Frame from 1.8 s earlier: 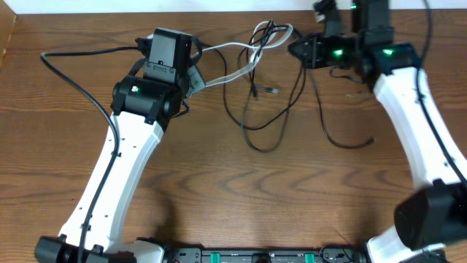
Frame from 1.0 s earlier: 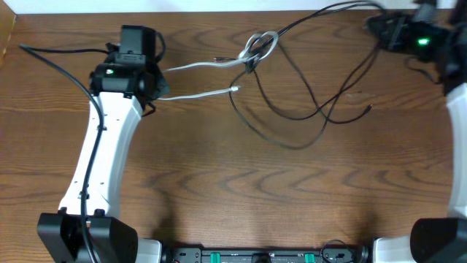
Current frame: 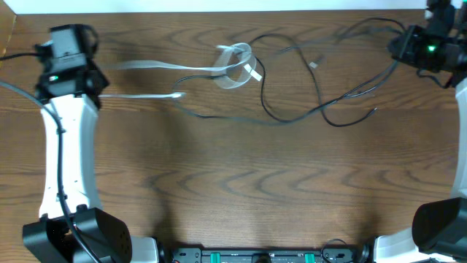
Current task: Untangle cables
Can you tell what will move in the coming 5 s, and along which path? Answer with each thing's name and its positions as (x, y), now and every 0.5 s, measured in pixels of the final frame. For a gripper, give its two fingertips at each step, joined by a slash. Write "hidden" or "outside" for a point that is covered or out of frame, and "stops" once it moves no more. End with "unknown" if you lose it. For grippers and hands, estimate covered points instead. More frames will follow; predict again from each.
white cable: (186, 72) (142, 104) (150, 89) (162, 67) (169, 61) (170, 57) (169, 57) (168, 70) (165, 69) (180, 45) (184, 49)
black cable with silver plug: (299, 80) (252, 102) (237, 101) (233, 102) (240, 111) (241, 113) (241, 113) (241, 115) (242, 115) (248, 108) (253, 111)
black cable with blue plug: (344, 76) (321, 89) (296, 84) (290, 94) (295, 92) (296, 92) stops
robot's left gripper: (74, 88)/(75, 88) (89, 73)/(90, 73) (111, 34)/(113, 33) (126, 11)/(128, 11) outside outside outside (139, 11)/(141, 10) (146, 26)/(147, 25) outside outside
robot's right gripper: (394, 43)/(394, 43) (378, 42)/(378, 42) (322, 44)/(322, 44) (289, 51)/(314, 51) (245, 62)/(267, 53) (192, 75)/(210, 55) (165, 78)/(177, 64) (199, 71)/(199, 71) (252, 32)/(252, 32) (241, 48)/(248, 44) (202, 67)/(215, 47)

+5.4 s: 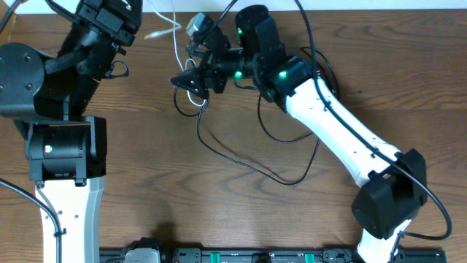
white cable: (181, 50) (184, 45) (204, 40) (239, 56) (198, 58) (207, 53) (207, 50) (208, 47) (210, 31) (214, 36) (214, 51)
black cable with silver plug: (252, 113) (252, 111) (271, 110) (296, 124) (298, 124) (286, 118) (278, 118) (278, 117) (279, 110) (281, 104) (283, 102)
robot's left gripper: outside outside (141, 31)/(142, 31) (144, 45)/(146, 44) (154, 28)/(156, 28) outside outside outside outside (176, 30)/(177, 29) (172, 101)/(173, 100)
robot's right gripper: (174, 80)/(187, 54) (177, 58)/(179, 56) (234, 35)/(234, 35) (286, 10)/(286, 10) (283, 23)/(284, 23) (264, 44)/(278, 40) (248, 59)/(257, 50) (224, 78)/(229, 62) (232, 47)/(232, 47) (260, 19)/(260, 19) (262, 19)/(262, 19)

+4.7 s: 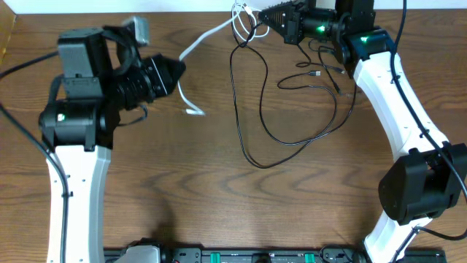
white cable: (216, 40) (215, 59) (231, 70) (237, 76) (234, 80) (232, 84) (233, 82) (235, 79) (224, 73) (204, 84) (190, 99)
black cable with silver plug: (283, 102) (284, 102) (283, 104) (280, 107) (278, 109) (276, 111) (276, 111) (276, 111) (265, 102) (251, 102) (243, 113)
robot's left gripper: (183, 68)/(185, 68) (155, 112)/(162, 110) (175, 83)/(196, 78) (221, 58)/(239, 68) (218, 43)/(238, 54) (210, 37)/(231, 48) (224, 40)/(237, 47) (227, 38)/(228, 38) (192, 8)/(194, 9) outside (156, 24)/(157, 23)
robot's right gripper: (261, 17)/(261, 17) (267, 23)/(267, 23) (265, 34)/(265, 34) (259, 40)/(259, 40) (256, 45)/(256, 45) (255, 47)/(255, 47) (256, 47)/(256, 47) (258, 45)/(258, 45) (267, 48)/(280, 47) (269, 50)/(278, 49) (240, 67)/(251, 61)

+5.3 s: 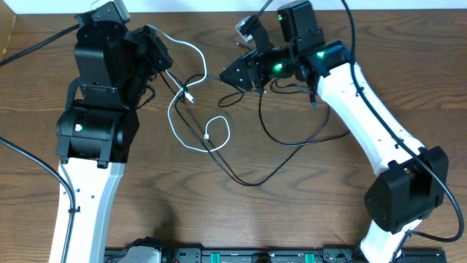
white cable: (191, 96) (192, 96) (195, 98) (196, 98) (179, 77) (163, 57) (159, 43) (197, 56) (204, 68) (197, 58) (168, 40)
black cable with silver plug: (242, 117) (242, 117) (243, 118) (244, 118) (239, 113) (234, 108) (233, 103) (240, 103) (240, 109) (242, 113) (241, 114)
robot's left gripper: (152, 33)/(154, 32) (150, 31)/(151, 31) (158, 34)/(159, 33) (159, 34)/(161, 33) (156, 16)/(157, 15) outside (85, 8)/(86, 7) (125, 39)/(126, 39) (139, 60)/(141, 60) (143, 27)/(144, 27) outside
robot's right gripper: (222, 76)/(233, 68) (230, 76)/(233, 74) (247, 73)/(250, 54) (224, 94)/(225, 91) (244, 80)/(244, 80) (264, 76)/(264, 76) (284, 75)/(284, 75) (300, 70)/(300, 70) (286, 76)/(314, 70) (249, 69)/(274, 52) (243, 72)/(266, 60)

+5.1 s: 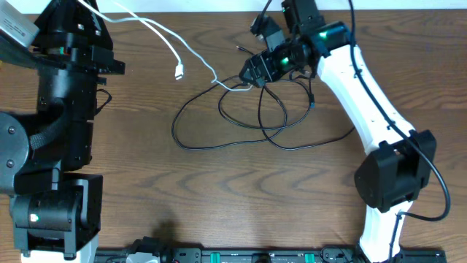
white cable: (162, 37) (162, 37) (165, 36) (181, 49) (210, 78) (214, 82) (215, 95) (216, 99) (212, 105) (278, 90) (361, 69)
robot's left gripper: outside outside outside outside (153, 56)/(155, 55) (160, 71)/(162, 70) (164, 77)/(165, 76) (196, 93)/(197, 93) (204, 84)/(205, 83) (195, 85)/(214, 75) (193, 86)/(215, 73)
robot's right gripper: (241, 77)/(263, 64) (238, 91)/(250, 69) (239, 93)/(245, 82) (250, 88)/(250, 88) (253, 80)/(253, 80) (247, 88)/(247, 88) (227, 98)/(227, 98) (223, 86)/(225, 84) (207, 103)/(212, 99) (233, 80)/(233, 80) (331, 19)/(331, 19)

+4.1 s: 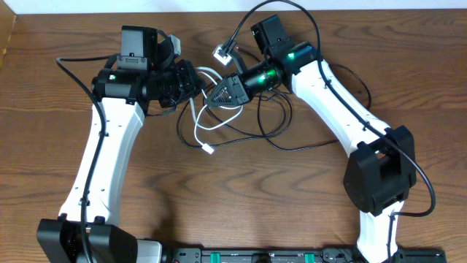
white cable: (212, 107) (294, 86) (377, 65) (447, 50) (455, 60) (451, 72) (447, 81) stops
robot's left gripper: (204, 84)/(205, 83) (193, 86)/(215, 74) (193, 86)/(215, 73) (193, 86)/(215, 73) (193, 86)/(215, 73) (193, 85)/(215, 73) (191, 77)/(214, 68) (184, 78)/(211, 74) (224, 91)/(252, 83) (243, 95)/(265, 82) (244, 91)/(246, 90)
robot's right gripper: (208, 102)/(211, 100) (242, 73)/(242, 73) (365, 21)/(365, 21) outside outside outside (453, 54)/outside (386, 26)/(424, 34) (366, 38)/(402, 43) stops

